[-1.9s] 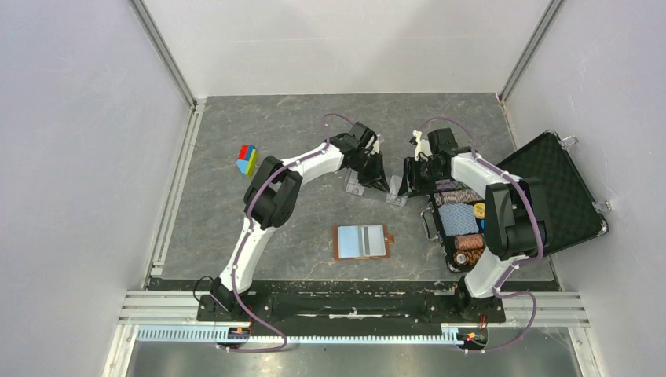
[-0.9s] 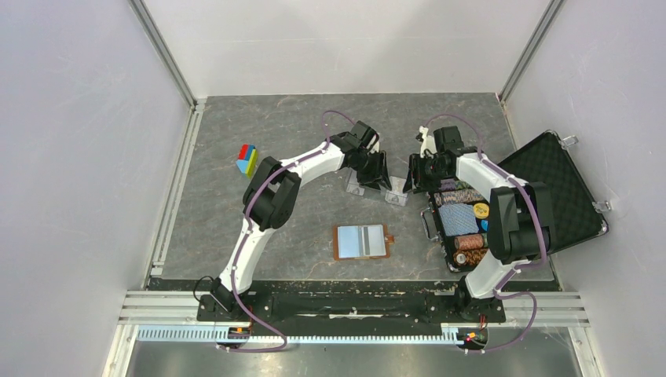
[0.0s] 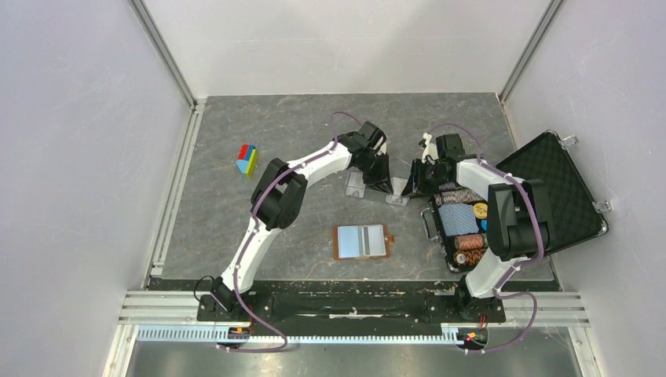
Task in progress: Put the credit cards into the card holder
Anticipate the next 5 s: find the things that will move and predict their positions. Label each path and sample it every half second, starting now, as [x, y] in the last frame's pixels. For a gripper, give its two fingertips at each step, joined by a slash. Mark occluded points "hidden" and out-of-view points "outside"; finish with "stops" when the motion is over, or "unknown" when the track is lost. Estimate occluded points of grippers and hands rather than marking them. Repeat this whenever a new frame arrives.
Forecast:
clear plastic card tray: [377, 187] [375, 193] [373, 195] [372, 198] [369, 197] [364, 195] stops
white credit card: [398, 192] [396, 192] [394, 193] [393, 194] [389, 195] [385, 195] [382, 195] stops
robot's left gripper: [391, 193]/[393, 193] [390, 194]/[392, 194] [392, 192]/[395, 192] [386, 197]/[389, 197] [390, 194]/[392, 195] [375, 195]/[384, 195] [365, 190]/[376, 190] [367, 192]/[377, 191] [373, 191]/[379, 191] [375, 193]/[383, 194] [375, 197]/[377, 198]
robot's right gripper: [402, 195]/[407, 196] [402, 195]/[405, 196] [402, 195]/[405, 195] [401, 195]/[403, 196] [400, 196]/[403, 196] [396, 197]/[399, 198] [383, 200]/[387, 201] [380, 195]/[389, 198] [388, 193]/[398, 197] [388, 200]/[392, 202] [388, 199]/[392, 201]

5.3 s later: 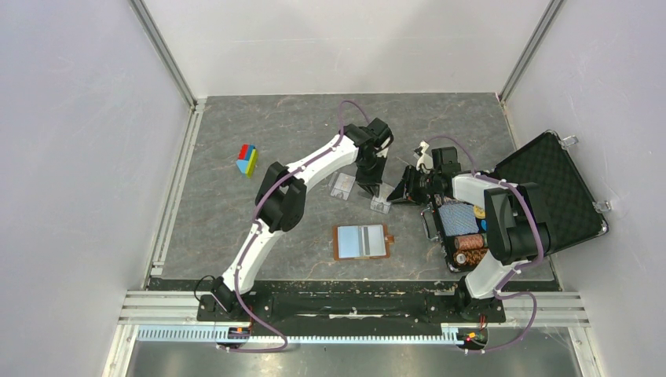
robot's left gripper: [376, 196]/[377, 196] [376, 195]/[380, 196] [374, 199]/[377, 200] [374, 201]/[375, 202] [375, 200]/[377, 201] [375, 199]/[375, 199] [382, 191]/[382, 191] [376, 195]/[386, 198] [364, 181]/[377, 182] [364, 183]/[376, 182] [366, 193]/[377, 192]
robot's right gripper: [388, 199]/[392, 201] [388, 199]/[392, 201] [388, 200]/[392, 202] [388, 200]/[392, 202] [388, 200]/[392, 202] [388, 200]/[392, 202] [388, 200]/[392, 202] [388, 201]/[392, 203] [392, 190]/[400, 192] [387, 184]/[387, 184] [389, 198]/[389, 198]

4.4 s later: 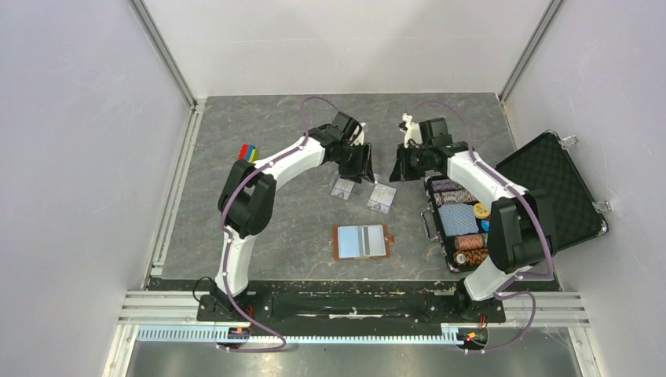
clear plastic card tray: [362, 193] [363, 193] [363, 193] [365, 193] [369, 194] [375, 195] stops
white credit card: [382, 199] [382, 199] [383, 200] [384, 200] [390, 200] [395, 201] [395, 201] [398, 201] [398, 201] [396, 199] [384, 187]
robot's left gripper: [362, 182]/[374, 181] [365, 191]/[377, 190] [373, 194]/[381, 193] [379, 196]/[379, 196] [385, 196]/[385, 196] [391, 194]/[397, 194] [382, 197]/[394, 199] [390, 203]/[390, 203] [387, 200]/[387, 200] [387, 198]/[387, 198] [378, 190]/[378, 190]
robot's right gripper: [391, 179]/[391, 179] [389, 196]/[389, 196] [389, 196]/[389, 196] [390, 197]/[390, 197] [390, 192]/[390, 192] [398, 178]/[398, 178] [400, 180]/[400, 180] [402, 185]/[402, 185] [403, 184]/[403, 184] [402, 183]/[403, 183] [397, 181]/[412, 182]

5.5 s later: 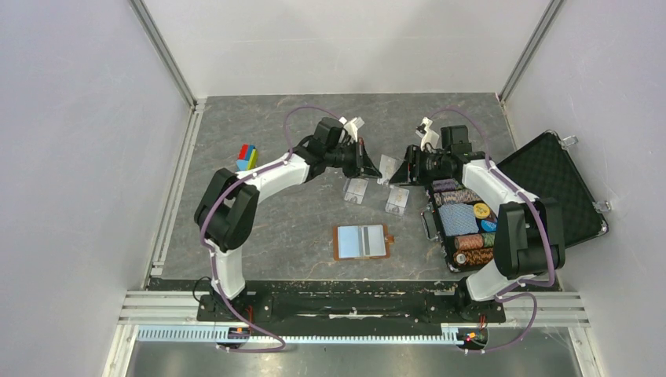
white credit card: [387, 170] [383, 159] [384, 155] [384, 154] [385, 155] [387, 154] [386, 155] [367, 165] [360, 168] [358, 173] [363, 176]
white credit card: hidden hidden hidden hidden hidden [389, 154] [390, 155] [393, 164] [388, 190] [391, 199] [391, 199]
robot's left gripper: [381, 175]/[381, 175] [378, 166]/[378, 166] [379, 162]/[379, 162] [378, 162]/[378, 162] [378, 161]/[378, 161] [380, 161]/[380, 161] [380, 162]/[380, 162] [364, 170]/[364, 170] [355, 173]/[355, 173] [352, 178]/[352, 178] [355, 183]/[355, 183]
robot's right gripper: [391, 181]/[399, 182] [391, 175]/[395, 177] [392, 169]/[395, 171] [393, 165]/[396, 167] [394, 163]/[395, 163] [389, 164]/[391, 166] [388, 163]/[388, 163] [392, 168]/[392, 168] [391, 195]/[391, 194] [388, 194]/[401, 191] [377, 180]/[384, 179]

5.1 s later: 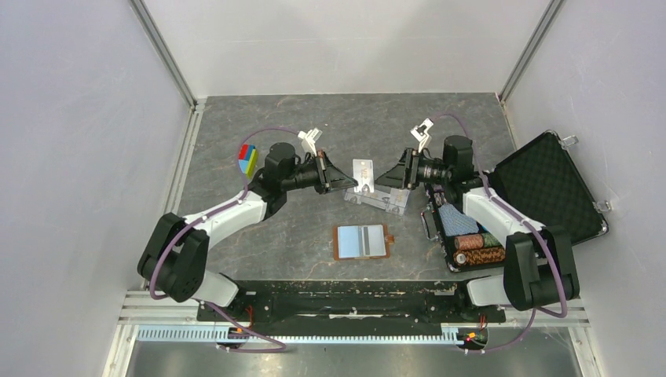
white credit card: [363, 176] [363, 180] [369, 202] [372, 231] [372, 240] [371, 236] [370, 234] [369, 231] [369, 230] stops
robot's left gripper: [357, 182]/[357, 182] [358, 187]/[358, 187] [346, 204]/[350, 202] [329, 243]/[331, 241] [332, 253]/[332, 253] [336, 254]/[336, 254] stops
robot's right gripper: [375, 181]/[381, 181] [371, 179]/[371, 179] [373, 195]/[373, 195] [376, 232]/[376, 232] [376, 240]/[376, 240] [373, 236]/[373, 236] [369, 233]/[369, 233] [368, 227]/[368, 227] stops

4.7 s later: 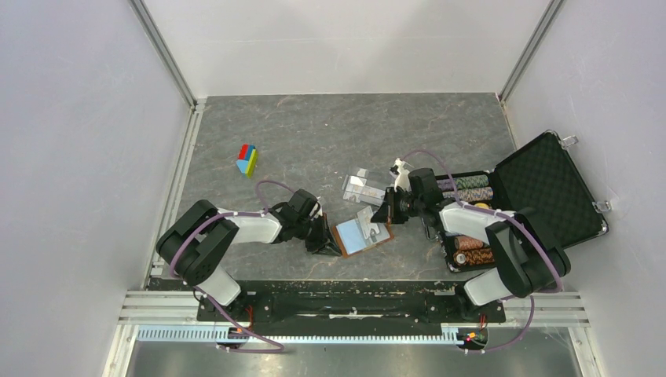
robot's right gripper: [372, 220]/[372, 220] [370, 228]/[370, 228] [367, 229]/[367, 229] [365, 225]/[365, 225] [362, 230]/[362, 230] [358, 235]/[359, 235] stops

